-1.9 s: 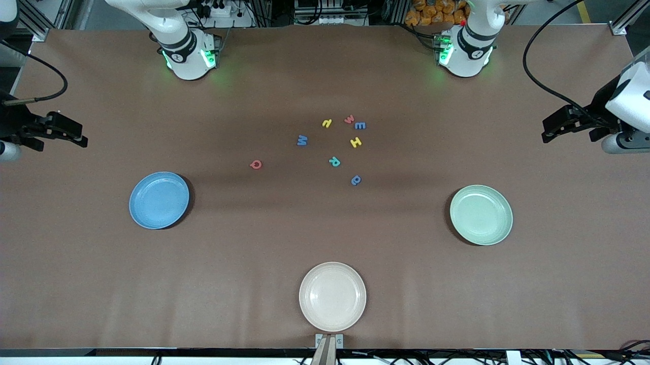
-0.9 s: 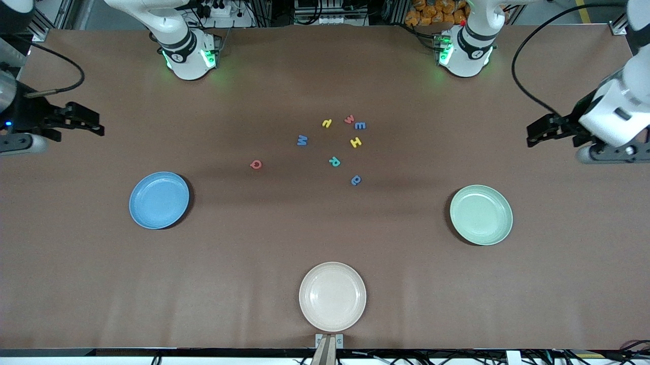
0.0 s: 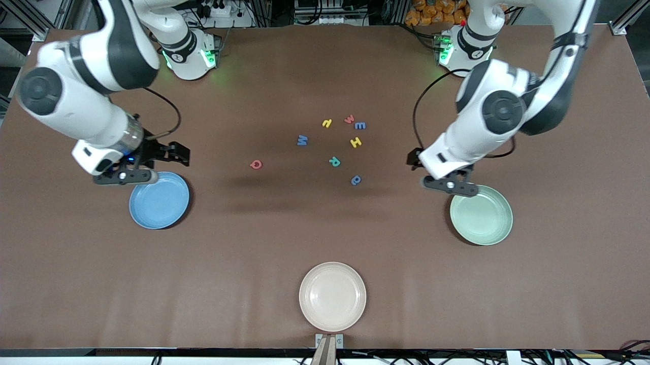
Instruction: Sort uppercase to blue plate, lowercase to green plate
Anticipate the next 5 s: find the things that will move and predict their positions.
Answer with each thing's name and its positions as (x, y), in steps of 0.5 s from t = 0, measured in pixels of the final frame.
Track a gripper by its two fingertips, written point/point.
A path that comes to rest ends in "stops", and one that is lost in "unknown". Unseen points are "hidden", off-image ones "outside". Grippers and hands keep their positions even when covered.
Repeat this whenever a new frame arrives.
blue letter g: (355, 180) hidden hidden hidden hidden hidden hidden hidden hidden hidden (490, 226)
robot's left gripper: (414, 168)/(446, 174) (372, 178)/(399, 189) (353, 183)/(375, 197) (350, 181)/(371, 196) (349, 180)/(369, 195) (349, 176)/(369, 191) (353, 182)/(363, 191) (359, 186)/(365, 191) (420, 202)/(427, 205) (485, 218)/(494, 219) (490, 227)/(515, 232)
robot's right gripper: (153, 165)/(186, 163) (202, 164)/(230, 167) (230, 166)/(255, 169) (240, 164)/(264, 167) (242, 163)/(266, 166) (245, 164)/(265, 165) (248, 165)/(265, 167) stops

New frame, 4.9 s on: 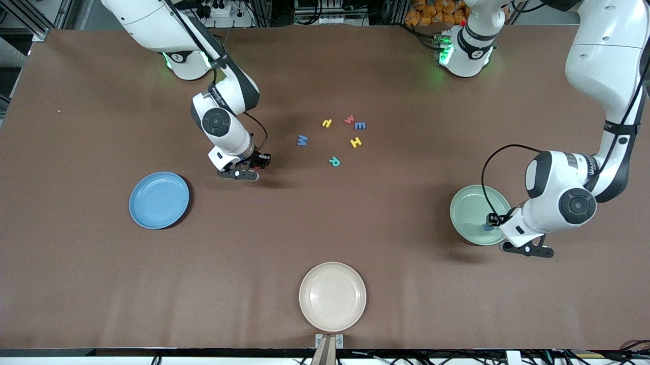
red letter Q: (256, 164) (249, 170) hidden hidden (170, 202) stops
robot's left gripper: (491, 225)/(511, 228) (473, 220)/(505, 230) (423, 185)/(455, 194) (360, 153)/(391, 156) (319, 139)/(348, 142) (310, 130)/(337, 135) (308, 124)/(332, 132) (314, 120)/(336, 129) (316, 117)/(337, 128) (319, 119)/(336, 128) (322, 122)/(331, 127)
robot's right gripper: (251, 165)/(262, 166) (244, 171)/(255, 171) (207, 185)/(218, 184) (171, 198)/(182, 194) (156, 201)/(175, 194) (166, 200)/(185, 194) (199, 189)/(218, 187) (230, 175)/(250, 177) (251, 163)/(269, 167) (259, 156)/(277, 162) (267, 152)/(285, 157)

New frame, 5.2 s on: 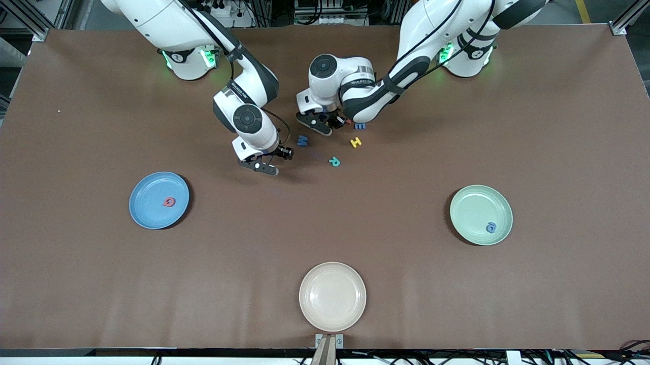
robot's left gripper: (324, 124)/(330, 127) (334, 137)/(340, 139) (360, 157)/(367, 158) (404, 189)/(412, 189) (470, 209)/(478, 210) (478, 211)/(487, 213) (470, 210)/(497, 216) (452, 194)/(476, 211) (420, 173)/(436, 198) (400, 153)/(409, 178) (378, 136)/(386, 159)
robot's right gripper: (267, 152)/(285, 157) (272, 149)/(290, 154) (288, 137)/(306, 142) (291, 139)/(309, 142) (296, 138)/(312, 140) (296, 139)/(312, 141) (299, 140)/(311, 141) (301, 141)/(310, 141) (297, 145)/(306, 146) (271, 165)/(280, 165) (225, 184)/(234, 182)

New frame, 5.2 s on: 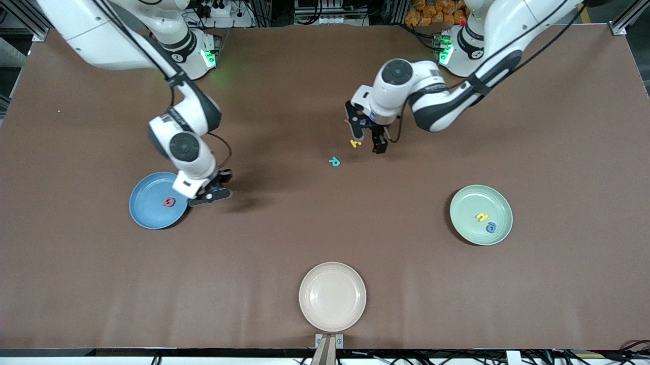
blue lowercase m: hidden (360, 126) (360, 126) (360, 126) (360, 126) (360, 126) (360, 126) (360, 126) (359, 127) (375, 136) hidden
robot's left gripper: (367, 127)/(374, 150) (360, 119)/(365, 141) (357, 116)/(362, 135) (360, 118)/(364, 136) (361, 119)/(364, 136) (361, 122)/(364, 138) (360, 121)/(363, 137) (360, 123)/(362, 135) (360, 127)/(361, 133) (371, 135)/(371, 138) (421, 164)/(422, 166)
robot's right gripper: (208, 187)/(217, 185) (162, 191)/(171, 187) (150, 192)/(159, 187) (147, 194)/(166, 185) (180, 184)/(201, 181) (233, 165)/(254, 170) (273, 154)/(292, 163) (298, 149)/(313, 161) (306, 152)/(319, 164) (311, 157)/(324, 170) (320, 159)/(333, 174)

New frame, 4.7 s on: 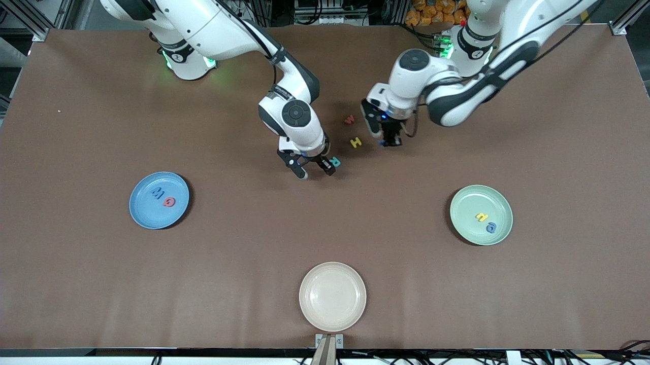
blue lowercase m: (384, 141) hidden hidden hidden hidden hidden hidden hidden (492, 216) stops
robot's left gripper: (385, 143)/(386, 146) (434, 172)/(436, 174) (470, 194)/(473, 196) (502, 209)/(505, 211) (486, 210)/(503, 217) (475, 208)/(505, 222) (465, 207)/(495, 222) (443, 202)/(472, 216) (439, 198)/(469, 211) (432, 192)/(462, 202) (426, 190)/(456, 199)
robot's right gripper: (314, 158)/(328, 172) (322, 159)/(335, 174) (324, 159)/(337, 174) (325, 158)/(338, 172) (326, 157)/(339, 172) (328, 156)/(340, 171) stops

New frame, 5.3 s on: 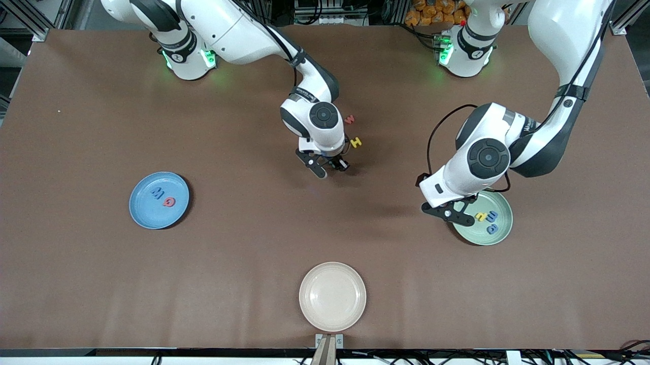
robot's left gripper: (424, 189)/(455, 198) (409, 180)/(439, 187) (384, 162)/(413, 168) (346, 133)/(372, 140) (340, 112)/(362, 123) (338, 105)/(359, 116) (342, 111)/(361, 122) (338, 114)/(354, 124) (339, 114)/(353, 123) (343, 120)/(349, 123) (366, 148)/(373, 151)
robot's right gripper: (330, 161)/(337, 167) (325, 162)/(333, 168) (298, 170)/(307, 175) (281, 173)/(291, 176) (247, 187)/(258, 186) (190, 197)/(201, 194) (173, 183)/(184, 180) (160, 178)/(171, 174) (157, 181)/(179, 174) (185, 176)/(208, 173) (229, 166)/(253, 166)

